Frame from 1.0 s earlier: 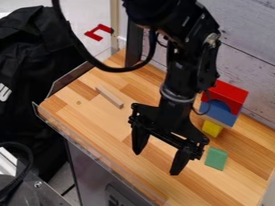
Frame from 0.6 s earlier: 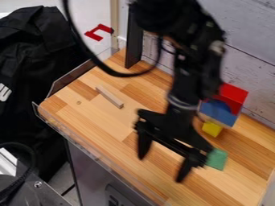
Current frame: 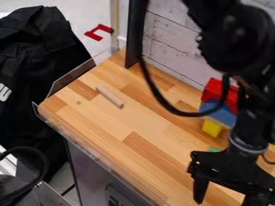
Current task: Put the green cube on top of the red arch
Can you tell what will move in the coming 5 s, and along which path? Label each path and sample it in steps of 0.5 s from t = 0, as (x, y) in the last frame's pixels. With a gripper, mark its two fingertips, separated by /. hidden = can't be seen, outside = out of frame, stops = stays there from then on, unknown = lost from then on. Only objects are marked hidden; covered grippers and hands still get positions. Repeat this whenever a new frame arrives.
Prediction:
green cube: (216, 158) hidden (216, 158) (216, 158) (216, 158) (216, 158) (210, 157) (209, 140) (216, 114) (231, 93) (233, 83)
black robot gripper: (199, 203)/(247, 204) (211, 190)/(255, 202) (206, 168)/(245, 184) (203, 163)/(240, 177) (199, 163)/(235, 175) (199, 164)/(229, 174) (196, 163)/(220, 171) (192, 147)/(221, 157) (196, 123)/(231, 135) (211, 103)/(244, 113) (215, 91)/(246, 100)

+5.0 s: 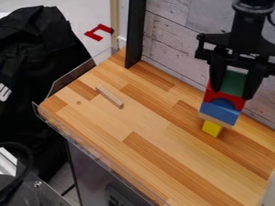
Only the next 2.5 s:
green cube: (233, 83) (228, 82) (227, 86) (229, 88) (231, 89) (232, 88)
black robot gripper: (215, 91)/(246, 100) (211, 89)/(240, 97) (211, 92)/(238, 99) (214, 94)/(241, 101) (214, 94)/(244, 101) (209, 91)/(246, 97)

